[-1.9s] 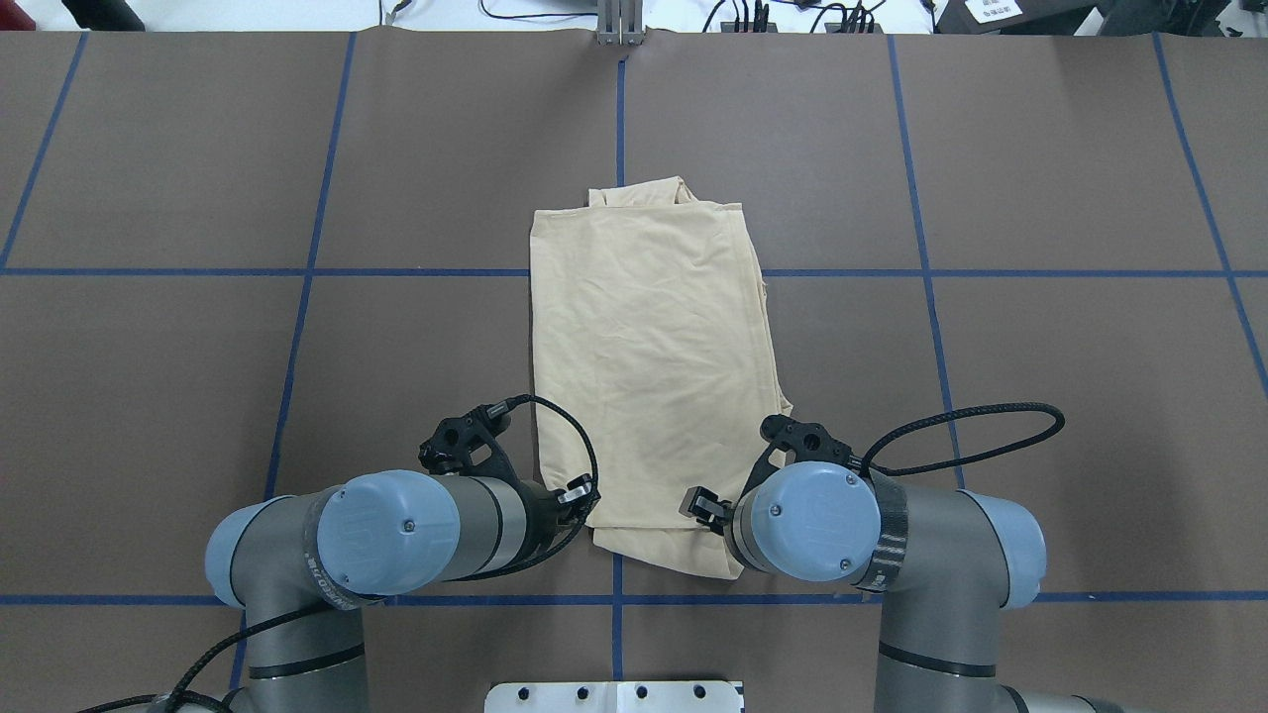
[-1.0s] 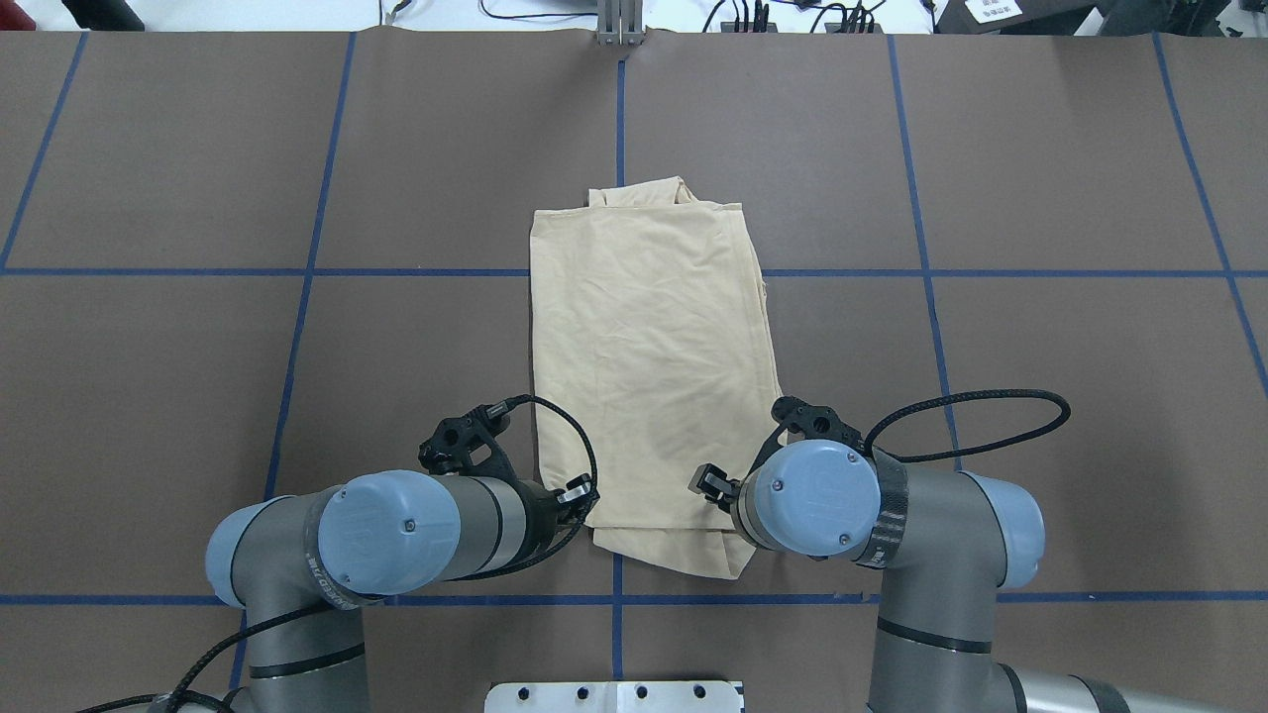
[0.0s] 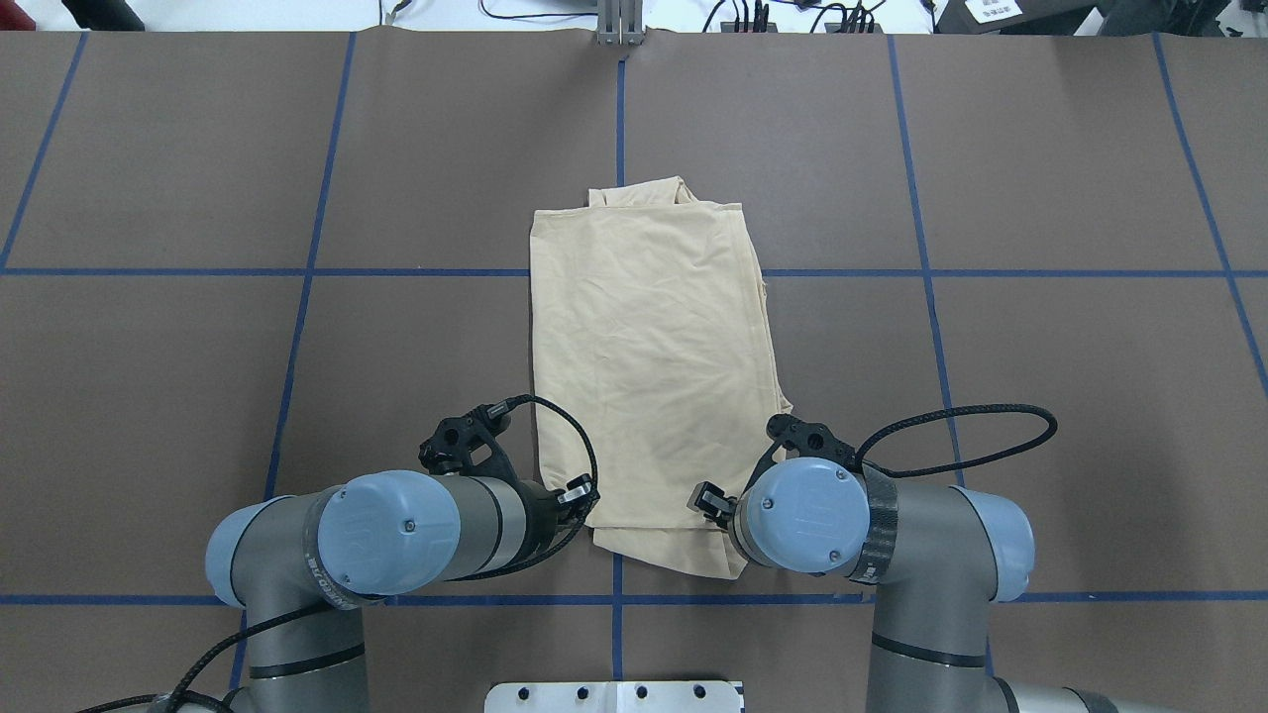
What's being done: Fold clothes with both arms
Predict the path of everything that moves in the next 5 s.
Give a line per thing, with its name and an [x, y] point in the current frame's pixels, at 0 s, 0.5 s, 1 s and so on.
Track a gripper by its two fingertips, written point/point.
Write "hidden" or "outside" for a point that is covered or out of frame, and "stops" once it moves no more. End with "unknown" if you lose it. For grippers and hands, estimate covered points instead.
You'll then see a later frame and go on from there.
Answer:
cream shirt: [658, 372] [658, 372] [658, 372] [659, 372] [662, 372] [660, 372] [658, 380] [656, 425] [656, 430] [656, 385] [659, 362]
robot's left gripper: [577, 514]/[579, 513] [577, 514]/[578, 513] [577, 514]/[578, 514] [577, 515]/[578, 514] [577, 514]/[578, 514] [579, 514]/[580, 513] [576, 523]/[577, 522] [583, 587]/[584, 586] [578, 579]/[580, 578] [550, 455]/[551, 454] [556, 362]/[557, 361]
robot's right gripper: [716, 513]/[785, 550] [720, 518]/[779, 549] [727, 522]/[772, 546] [734, 521]/[765, 538] [749, 521]/[752, 522] [745, 514]/[747, 515] [738, 516]/[740, 518] [726, 580]/[729, 581] [729, 559]/[731, 560] [736, 456]/[739, 458] [739, 352]/[741, 353]

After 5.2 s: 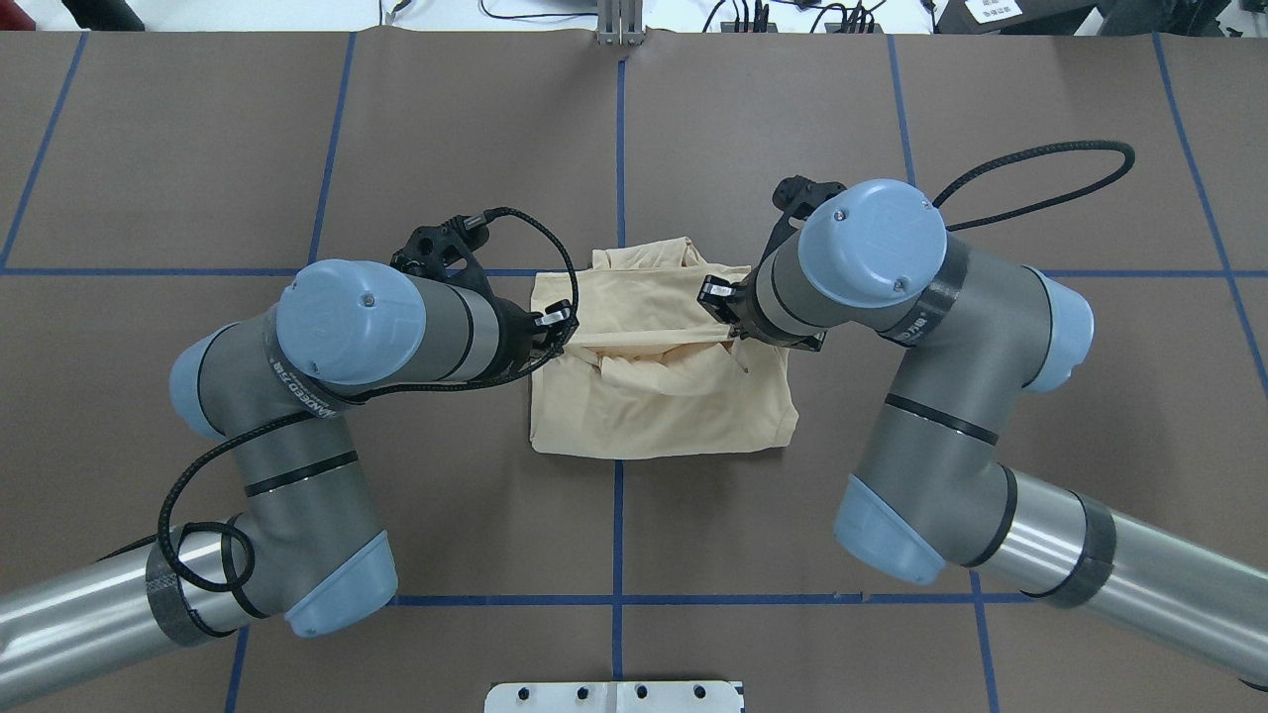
cream shirt: [660, 356] [657, 346] [655, 340] [655, 334] stops
robot's left gripper: [555, 345]/[556, 345] [542, 311]/[543, 310] [555, 295]/[557, 295] [552, 273]/[553, 272] [554, 268]/[555, 268] [566, 264]/[567, 264] [555, 262]/[565, 256] [491, 231]/[541, 200] [433, 222]/[490, 193] [413, 224]/[472, 196] [412, 224]/[471, 196]
robot's right gripper: [737, 329]/[739, 330] [730, 280]/[732, 281] [710, 253]/[712, 254] [713, 239]/[715, 240] [714, 236]/[716, 237] [704, 233]/[706, 234] [694, 228]/[725, 244] [670, 211]/[735, 242] [630, 279]/[702, 296] [625, 331]/[698, 327] [610, 322]/[680, 315]

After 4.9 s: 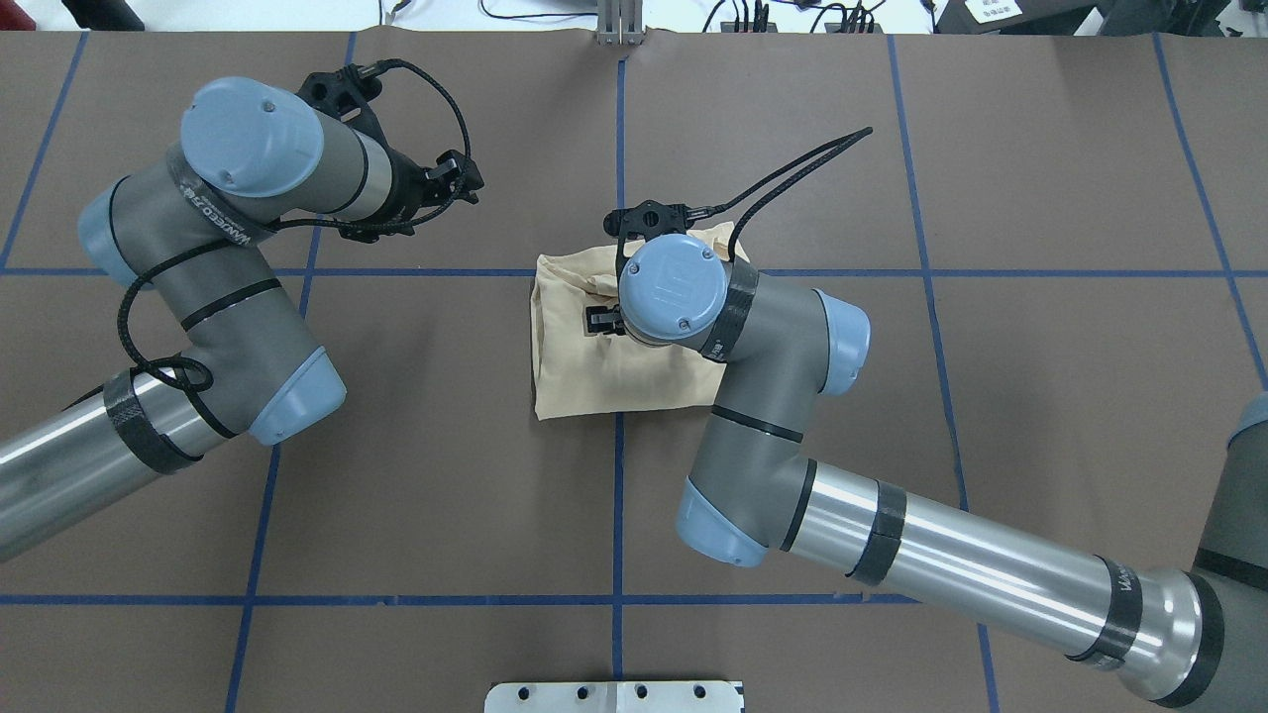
robot's left gripper: [412, 224]/[471, 196] [412, 224]/[470, 195] [410, 221]/[468, 192] [403, 206]/[462, 175] [394, 194]/[453, 163] [393, 194]/[452, 162] [394, 194]/[453, 162] [393, 196]/[452, 164] [393, 195]/[452, 163] [389, 191]/[456, 156] [309, 215]/[385, 195]
robot's right gripper: [613, 325]/[684, 317] [608, 304]/[677, 297] [593, 258]/[660, 252] [582, 232]/[648, 225] [583, 222]/[649, 215] [590, 226]/[657, 219] [612, 249]/[680, 241] [606, 236]/[672, 228] [613, 225]/[678, 216] [638, 175]/[705, 167] [766, 125]/[842, 110]

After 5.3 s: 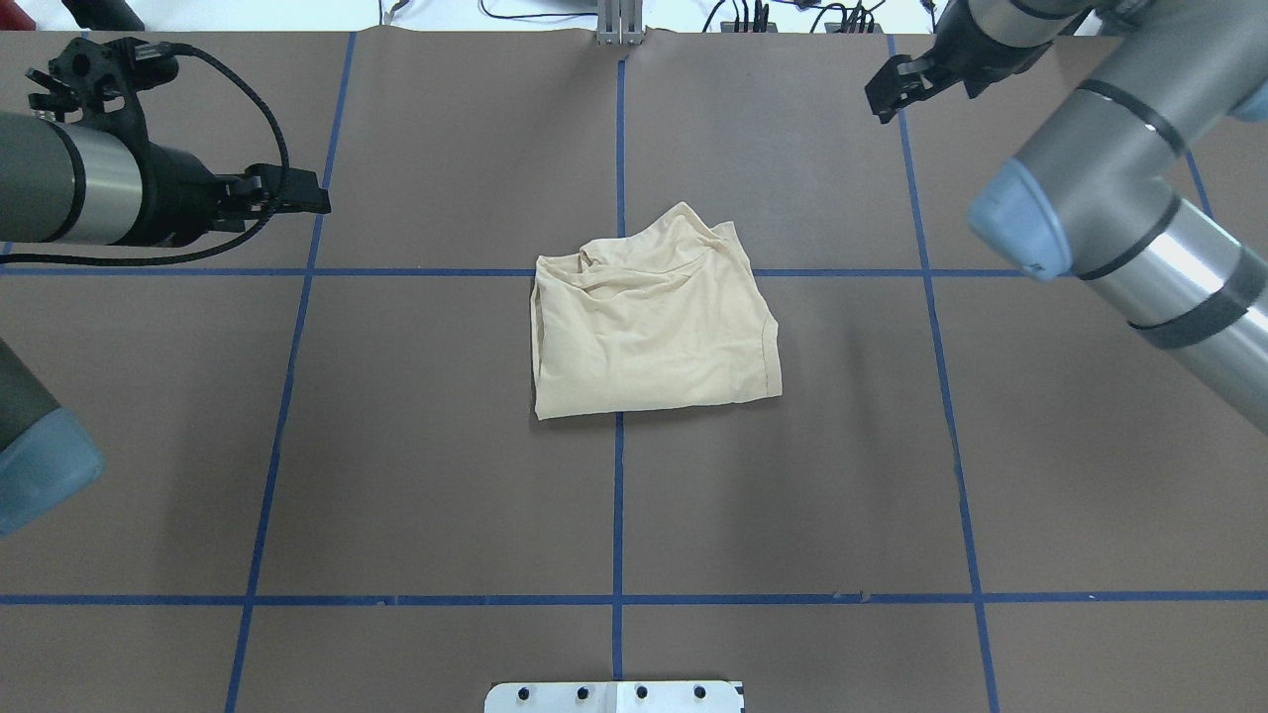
robot's left gripper: [242, 216]/[321, 200] [60, 135]/[151, 149] outside outside outside outside outside outside outside outside outside
robot's right gripper: [889, 113]/[970, 91] [1121, 98]/[1206, 76] [1248, 128]/outside outside outside outside outside outside outside stops

